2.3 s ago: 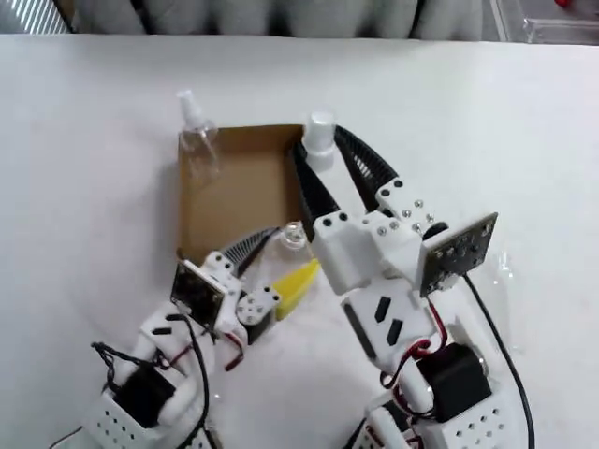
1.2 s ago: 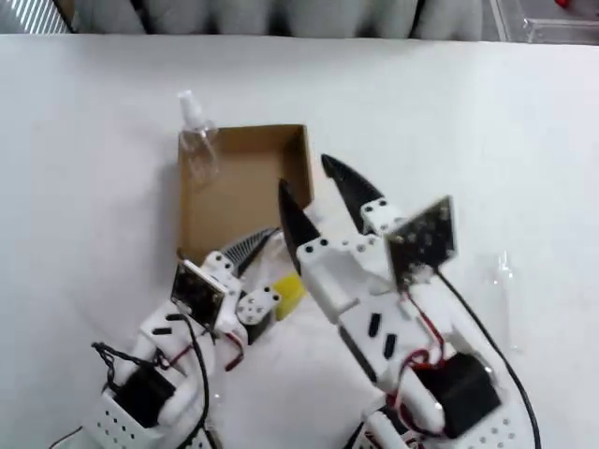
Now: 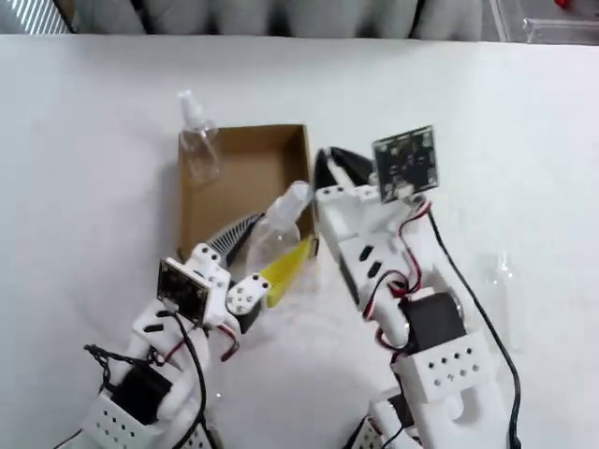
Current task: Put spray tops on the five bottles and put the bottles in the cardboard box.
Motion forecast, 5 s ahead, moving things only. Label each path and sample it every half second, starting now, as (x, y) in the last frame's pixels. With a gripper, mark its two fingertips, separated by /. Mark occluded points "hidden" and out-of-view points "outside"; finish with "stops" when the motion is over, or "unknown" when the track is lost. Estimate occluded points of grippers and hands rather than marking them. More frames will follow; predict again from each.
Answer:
white spray top: (288, 206) (278, 205) (284, 201) (248, 179) (226, 168) (214, 145) (203, 139) (192, 139) (185, 145) (192, 163) (187, 152)
clear plastic bottle: (269, 254) (269, 254) (270, 254) (248, 239) (234, 229) (228, 212) (221, 208) (214, 208) (209, 212) (215, 227) (212, 213)
left gripper: (264, 213)/(312, 236) (263, 213)/(310, 243) (265, 212)/(312, 237) (231, 198)/(283, 210) (209, 192)/(266, 197) (199, 180)/(254, 174) (190, 179)/(245, 168) (180, 180)/(236, 167) (174, 184)/(232, 171) (180, 195)/(242, 191) (177, 182)/(237, 175)
right gripper: (321, 149)/(330, 147) (299, 163)/(306, 155) (312, 155)/(320, 152) (334, 188)/(342, 186) (303, 223)/(312, 219) (266, 250)/(273, 245) (242, 268)/(248, 261) (222, 283)/(227, 276) (209, 293)/(214, 285) (226, 281)/(231, 273) (246, 268)/(251, 262)

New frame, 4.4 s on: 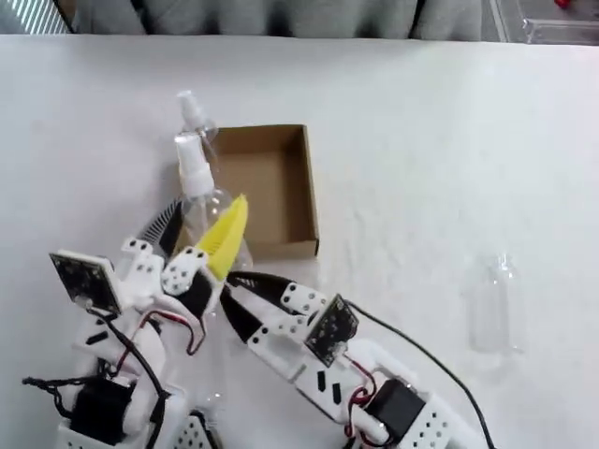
white spray top: (193, 166) (188, 154) (183, 143) (185, 140) (191, 142) (195, 144) (195, 143) (198, 143) (196, 140) (200, 136) (202, 133)
clear plastic bottle: (215, 230) (212, 216) (209, 202) (207, 197) (204, 197) (203, 197) (203, 196) (203, 196) (201, 191) (203, 187) (204, 184)
left gripper: (181, 197)/(243, 194) (178, 185)/(238, 178) (175, 172)/(233, 163) (176, 167)/(231, 158) (180, 165)/(232, 161) (182, 164)/(232, 162) (182, 163)/(232, 161) (184, 158)/(232, 161) (182, 155)/(229, 157) stops
right gripper: (222, 283)/(227, 275) (242, 271)/(247, 264) (262, 258)/(267, 253) (271, 252)/(276, 248) (273, 250)/(279, 246) stops

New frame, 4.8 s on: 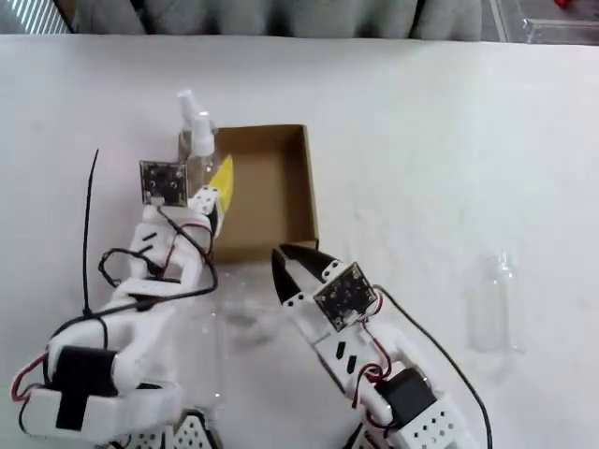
white spray top: (202, 134) (201, 133) (200, 132) (199, 131) (195, 137) (193, 144) stops
left gripper: (184, 155)/(230, 154) (184, 153)/(229, 152) (184, 152)/(228, 150) (184, 150)/(227, 148) (180, 157)/(227, 156) (176, 165)/(229, 167) (172, 169)/(226, 171) (161, 217)/(221, 220) (164, 279)/(223, 293) (176, 313)/(241, 335) (182, 327)/(252, 345)

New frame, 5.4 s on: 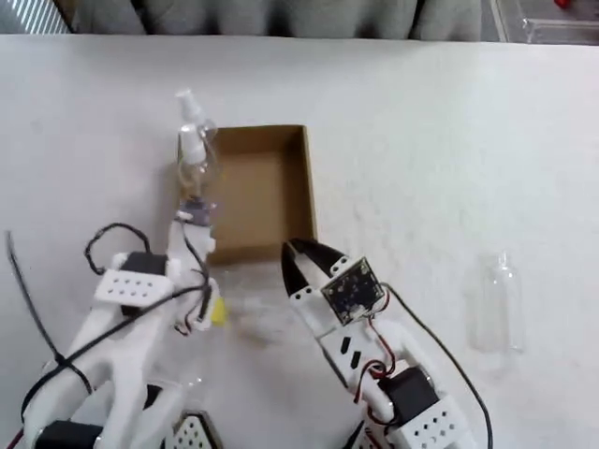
clear plastic bottle: (187, 346) (109, 320) (67, 293) (50, 285) (43, 291) (41, 290) (40, 288) stops
white spray top: hidden hidden hidden hidden hidden hidden hidden hidden hidden (161, 311) (189, 314)
left gripper: (174, 316)/(221, 324) (70, 282)/(114, 267) (14, 262)/(42, 236) (1, 259)/(30, 233) (5, 260)/(50, 235) (12, 273)/(68, 248) (34, 316)/(80, 297) (58, 367)/(89, 355) (100, 347)/(115, 342) (157, 311)/(174, 310) (174, 309)/(192, 309)

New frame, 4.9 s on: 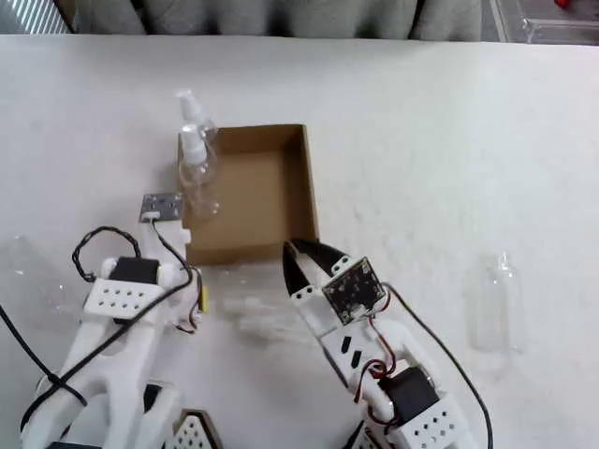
clear plastic bottle: (37, 285) (37, 285) (37, 285) (37, 285) (37, 281) (41, 271) (46, 267) (51, 262) (50, 259) (49, 256) (48, 254)
left gripper: (185, 311)/(203, 311) (130, 305)/(147, 303) (75, 299)/(92, 296) (57, 329)/(73, 322) (68, 329)/(85, 324) (78, 302)/(98, 300) (69, 288)/(99, 292) (61, 273)/(101, 284) (53, 260)/(82, 287) (45, 247)/(64, 289) (45, 243)/(63, 296)

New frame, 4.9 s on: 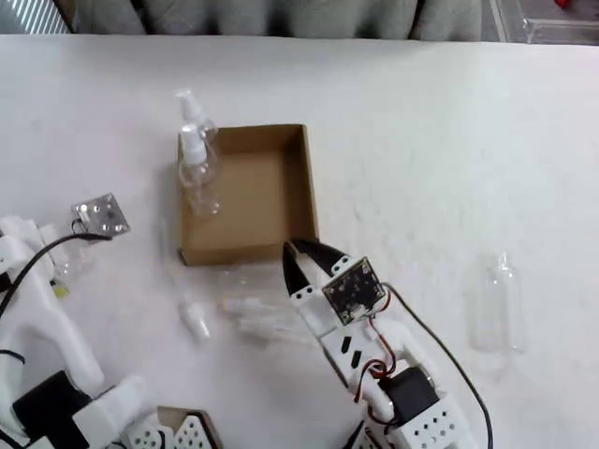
clear plastic bottle: (49, 254) (46, 253) (44, 251) (41, 247) (42, 245) (50, 241) (58, 246) (65, 258) (64, 262) stops
left gripper: (45, 243)/(62, 296) (46, 240)/(68, 298) (47, 236)/(70, 297) (48, 231)/(67, 290) (50, 228)/(69, 289) (57, 225)/(78, 288) (54, 232)/(82, 272) (44, 245)/(82, 245) (37, 251)/(78, 233) stops
right gripper: (285, 242)/(291, 239) (285, 242)/(291, 239) (285, 242)/(291, 239) (285, 242)/(291, 239) (285, 242)/(291, 239) (285, 242)/(291, 239) (283, 248)/(289, 244) (279, 257)/(284, 252) (230, 311)/(235, 304) (197, 355)/(208, 326) (183, 369)/(195, 319)

